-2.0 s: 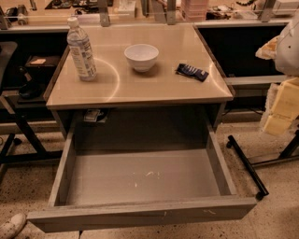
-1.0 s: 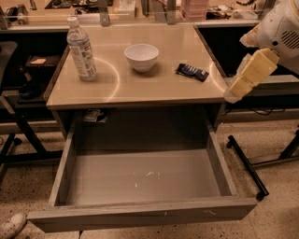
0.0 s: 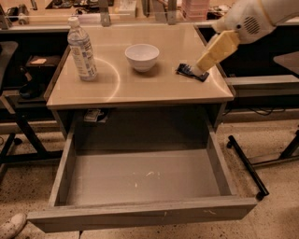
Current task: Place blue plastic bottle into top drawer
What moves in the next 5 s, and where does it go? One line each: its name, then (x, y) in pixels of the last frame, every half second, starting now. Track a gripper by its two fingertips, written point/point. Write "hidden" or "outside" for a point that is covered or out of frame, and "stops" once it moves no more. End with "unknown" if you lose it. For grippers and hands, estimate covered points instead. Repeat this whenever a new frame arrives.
robot gripper: (194, 71)/(212, 26) (154, 67)/(172, 20) (131, 70)/(147, 19) (120, 69)/(138, 24) (104, 59)/(124, 24) (103, 59)/(123, 24) (91, 59)/(111, 25) (82, 59)/(102, 25) (72, 59)/(92, 26) (69, 55)/(85, 30) (65, 51)/(78, 33)

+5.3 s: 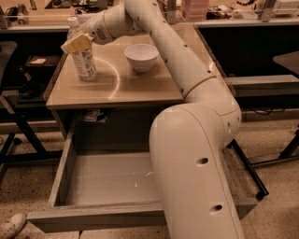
clear plastic bottle with blue label: (82, 51) (83, 51) (92, 43) (103, 36) (107, 49) (106, 54) (109, 69) (113, 91) (112, 102) (115, 119) (119, 131)
robot gripper: (63, 49)/(73, 36) (66, 46)/(75, 35) (74, 35)/(83, 24) (85, 24)/(94, 13) (89, 41)/(98, 28) (88, 47)/(98, 32) (90, 61)/(101, 46) (93, 81)/(105, 66) (92, 93)/(104, 77) (95, 111)/(107, 96) (100, 123)/(113, 110)

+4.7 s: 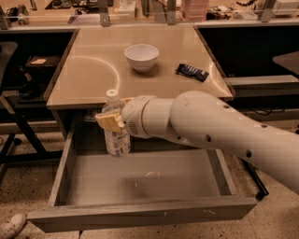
clear plastic bottle with blue label: (115, 125) (121, 131) (127, 137) (132, 144) (133, 147) stops
robot gripper: (96, 117)/(108, 103) (103, 124)/(116, 111) (111, 130)/(124, 118) (117, 137)/(130, 125) (118, 139)/(131, 127) (119, 140)/(132, 128) (119, 140)/(132, 128) (113, 148)/(142, 124) (107, 155)/(151, 119) (112, 148)/(162, 110) (123, 140)/(183, 101)

